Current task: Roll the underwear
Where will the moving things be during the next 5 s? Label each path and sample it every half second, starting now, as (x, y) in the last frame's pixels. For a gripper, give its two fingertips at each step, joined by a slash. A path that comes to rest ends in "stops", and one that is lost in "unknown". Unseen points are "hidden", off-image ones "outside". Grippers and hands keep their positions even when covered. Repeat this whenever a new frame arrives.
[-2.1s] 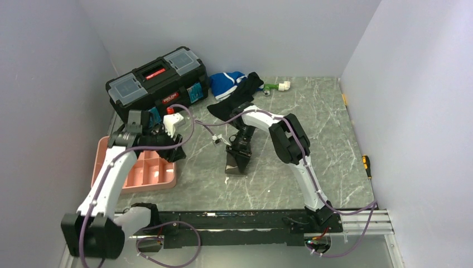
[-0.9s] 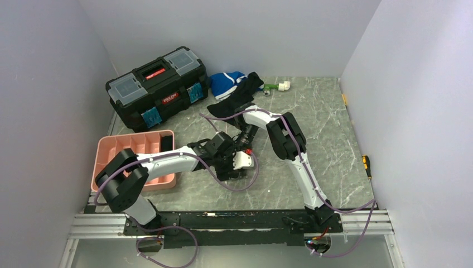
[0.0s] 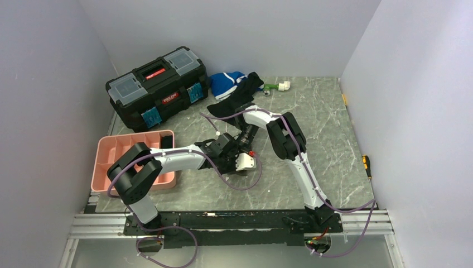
robot's left gripper: (233, 171)/(233, 171) (233, 170)/(234, 171) (237, 168)/(237, 169) (237, 165)/(238, 166) (238, 165)/(238, 165) (238, 165)/(238, 165) (237, 165)/(238, 165) (230, 163)/(233, 165) (214, 155)/(217, 157) (192, 139)/(200, 147) (214, 148)/(217, 162)
robot's right gripper: (240, 173)/(241, 172) (248, 162)/(248, 158) (267, 151)/(269, 146) (260, 161)/(262, 152) (248, 169)/(248, 155) (245, 169)/(244, 156) (244, 164)/(244, 161) (244, 165)/(244, 162) (244, 168)/(243, 165) (243, 167)/(243, 165) (243, 173)/(243, 172)

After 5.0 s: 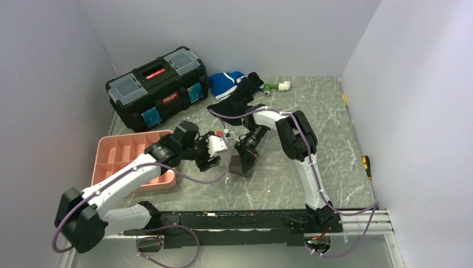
olive-brown underwear: (240, 164) (242, 166) (243, 167) (243, 167) (244, 167) (247, 167) (250, 166) stops
robot's left gripper: (215, 149)/(219, 163) (234, 157)/(235, 175) (237, 166)/(237, 182) (238, 171)/(238, 175) (239, 173)/(239, 175) (241, 172)/(241, 174) (244, 171)/(244, 173) (245, 169)/(245, 170) stops
robot's right gripper: (243, 173)/(243, 172) (244, 174)/(244, 174) (244, 174)/(245, 174) (245, 175)/(245, 174) (246, 173)/(247, 171) (254, 161)/(254, 158) (271, 153)/(273, 148) (278, 150)/(281, 144) (263, 166)/(265, 155) (256, 172)/(256, 160) (254, 169)/(255, 164)

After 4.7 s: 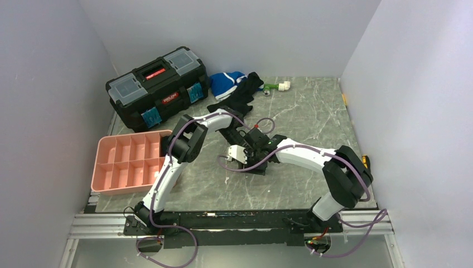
olive-brown underwear: (250, 162) (250, 162) (250, 162) (249, 162) (247, 164) (246, 169) (248, 172) (248, 174) (253, 167) (255, 163) (255, 161)
robot's left gripper: (247, 169)/(247, 169) (246, 169)/(247, 169) (239, 164)/(241, 164) (216, 152)/(220, 154) (206, 145)/(211, 153) (235, 156)/(236, 172) (244, 165)/(243, 182) (243, 170)/(242, 177) (246, 170)/(246, 172) (249, 165)/(249, 168) (250, 164)/(250, 166)
robot's right gripper: (255, 173)/(255, 161) (254, 169)/(254, 164) (254, 170)/(254, 165) (254, 168)/(254, 164) (252, 167)/(253, 164) (250, 175)/(250, 175) (250, 177)/(251, 176) (251, 176)/(252, 176) (256, 171)/(256, 169) (277, 153)/(278, 150) (282, 156)/(285, 149)

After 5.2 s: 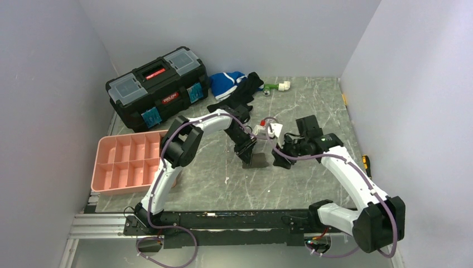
olive-brown underwear: (255, 161) (254, 161) (254, 161) (254, 161) (253, 161) (253, 162) (254, 167) (258, 170) (261, 165) (263, 161) (267, 158)
pink compartment tray: (135, 161) (135, 161) (135, 161) (135, 161) (135, 161) (135, 161) (135, 161) (135, 161) (135, 161) (135, 161) (159, 157)
black rolled underwear: (166, 144) (166, 144) (166, 144) (166, 144) (166, 144) (166, 144) hidden hidden hidden (166, 144) (189, 141)
robot's left gripper: (250, 165)/(250, 166) (250, 166)/(250, 167) (249, 166)/(250, 167) (247, 166)/(247, 167) (246, 167)/(246, 168) (245, 167)/(246, 168) (240, 161)/(243, 165) (217, 141)/(222, 150) (178, 136)/(190, 145) (169, 148)/(180, 155) (182, 152)/(191, 156)
robot's right gripper: (274, 163)/(277, 154) (262, 169)/(264, 158) (258, 170)/(259, 155) (256, 169)/(257, 157) (255, 168)/(255, 159) (254, 167)/(255, 161) (257, 174)/(258, 168) (264, 174)/(264, 168) (268, 167)/(270, 160) (269, 166)/(271, 160) (272, 165)/(274, 159)

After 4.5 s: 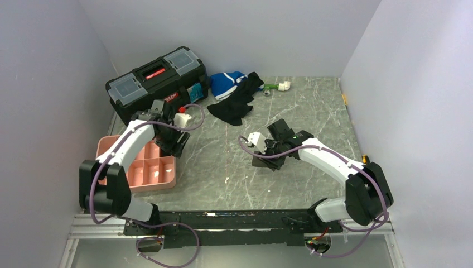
olive-brown underwear: (263, 161) (268, 157) (272, 154) (275, 145) (264, 139) (262, 143) (260, 140) (248, 146) (247, 150) (249, 152) (252, 152)
pink compartment tray: (135, 161) (161, 157) (187, 153) (208, 148) (208, 148) (208, 148) (213, 157) (220, 166) (222, 168) stops
black rolled underwear: (166, 144) (190, 141) (215, 138) (232, 131) (232, 131) (232, 131) (231, 134) (231, 138) stops
robot's left gripper: (170, 149)/(180, 156) (184, 151)/(193, 155) (221, 145)/(229, 147) (241, 132)/(250, 132) (204, 111)/(215, 118) (185, 121)/(195, 128) (185, 142)/(191, 147) (191, 156)/(196, 161) (191, 149)/(196, 154) (197, 151)/(199, 153) (202, 153)/(202, 153)
robot's right gripper: (269, 166)/(271, 160) (272, 165)/(274, 159) (278, 161)/(281, 155) (280, 150)/(284, 145) (269, 147)/(272, 141) (268, 151)/(271, 146) (266, 148)/(269, 143) (254, 153)/(256, 147) (256, 156)/(258, 150) (258, 160)/(261, 154) (260, 158)/(264, 152)

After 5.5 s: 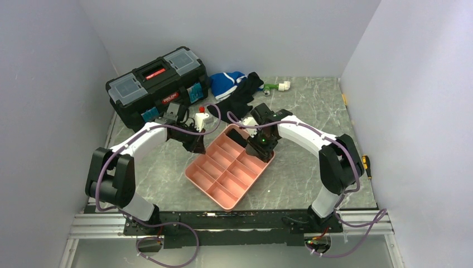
olive-brown underwear: (255, 151) (258, 151) (261, 152) (262, 152) (262, 152) (262, 152) (262, 152) (263, 152) (264, 157) (257, 157) (240, 152)
pink compartment tray: (230, 166) (232, 166) (234, 166) (234, 166) (234, 166) (234, 166) (234, 166) (234, 166) (234, 168) (226, 166) (209, 158)
black rolled underwear: (237, 138) (238, 137) (239, 137) (239, 137) (239, 137) (239, 137) (239, 137) (240, 138) (242, 140) (238, 139) (224, 133)
robot's left gripper: (205, 152)/(205, 152) (208, 153)/(208, 153) (208, 153)/(208, 153) (208, 153)/(208, 153) (209, 153)/(209, 153) (209, 153)/(209, 153) (209, 153)/(209, 153) (209, 154)/(209, 154) (209, 153)/(209, 153) (208, 152)/(208, 152) (187, 138)/(187, 138)
robot's right gripper: (263, 157)/(267, 152) (264, 159)/(268, 154) (264, 160)/(268, 155) (265, 160)/(268, 155) (263, 159)/(268, 152) (262, 158)/(268, 149) (262, 155)/(268, 147) (264, 155)/(267, 151) (260, 151)/(267, 141) (265, 141)/(273, 131) (275, 144)/(290, 131)

